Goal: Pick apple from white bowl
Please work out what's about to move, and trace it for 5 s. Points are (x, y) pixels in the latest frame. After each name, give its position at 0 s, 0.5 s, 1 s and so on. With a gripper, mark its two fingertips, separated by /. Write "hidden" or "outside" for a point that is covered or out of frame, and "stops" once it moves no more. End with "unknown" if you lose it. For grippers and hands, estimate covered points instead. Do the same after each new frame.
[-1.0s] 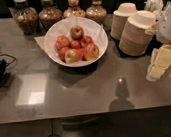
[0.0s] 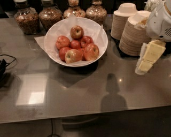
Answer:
robot gripper with yellow fingers: (139, 73)/(135, 27) (127, 70)/(121, 26) (120, 69)/(115, 27) (111, 67)/(106, 28) (104, 66)/(100, 29) (99, 65)/(95, 31) (96, 63)/(92, 34) (94, 62)/(91, 36) (94, 61)/(91, 37) (91, 58)/(89, 40) (91, 58)/(90, 41)

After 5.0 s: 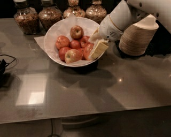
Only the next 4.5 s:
large red apple: (91, 52) (91, 52) (91, 52) (91, 52) (91, 52) (91, 52) (92, 51) (92, 46) (90, 36) (87, 26)
robot gripper with yellow fingers: (91, 58)/(90, 41) (92, 59)/(91, 41) (91, 60)/(91, 40) (91, 59)/(91, 42) (91, 59)/(90, 44) (91, 59)/(90, 45) (92, 57)/(91, 43) (93, 53)/(91, 38) (92, 45)/(90, 28) (89, 35)/(85, 17)

